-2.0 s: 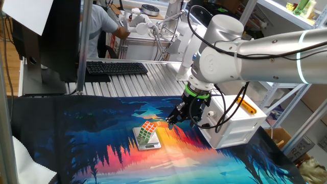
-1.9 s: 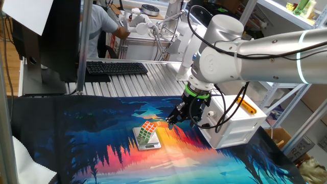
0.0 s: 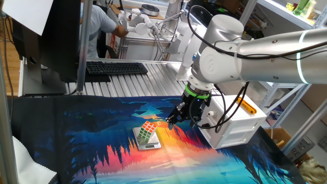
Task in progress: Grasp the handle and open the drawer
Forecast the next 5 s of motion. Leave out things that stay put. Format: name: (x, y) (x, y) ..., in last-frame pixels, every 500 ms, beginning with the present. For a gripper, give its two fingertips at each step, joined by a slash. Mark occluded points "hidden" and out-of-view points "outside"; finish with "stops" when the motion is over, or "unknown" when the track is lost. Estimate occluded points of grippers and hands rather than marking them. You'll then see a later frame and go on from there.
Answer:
gripper: (170, 129)/(190, 126) (170, 129)/(189, 127) (174, 129)/(184, 130) (179, 130)/(179, 130) (179, 128)/(179, 128) (183, 125)/(183, 125) (189, 122)/(189, 122) (194, 119)/(194, 119) (197, 115)/(198, 116) (201, 112)/(201, 112) (202, 110)/(203, 112)

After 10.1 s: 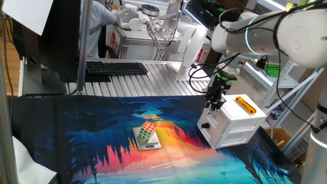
gripper: (207, 107)/(210, 112) (208, 111)/(211, 117) (207, 111)/(211, 116) (208, 111)/(211, 117) (208, 112)/(210, 116) (208, 113)/(211, 116) (208, 113)/(210, 116) (206, 113)/(208, 117) (204, 113)/(206, 116) (202, 114)/(204, 118) (201, 114)/(203, 118)

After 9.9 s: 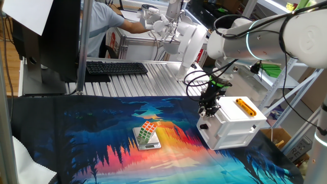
gripper: (200, 113)/(204, 119) (200, 113)/(204, 118) (201, 113)/(204, 118) (201, 114)/(203, 118) (201, 114)/(203, 118) (200, 115)/(202, 118) (198, 116)/(200, 119) (198, 116)/(200, 119) (198, 116)/(200, 119) (197, 116)/(199, 119) (195, 116)/(197, 119)

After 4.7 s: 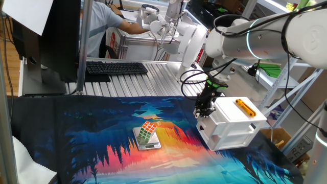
white drawer with white knob: (216, 117) (215, 117) (213, 117) (212, 118) (212, 119) (211, 119) (210, 119) (208, 120) (206, 120) stops
gripper: (196, 116)/(198, 119) (194, 117)/(196, 120) (192, 117)/(194, 120) (190, 118)/(192, 121) (189, 118)/(191, 121) (188, 118)/(190, 121) (186, 119)/(188, 122) (184, 119)/(186, 122) (183, 120)/(184, 124) (181, 120)/(183, 124) (180, 121)/(182, 124)

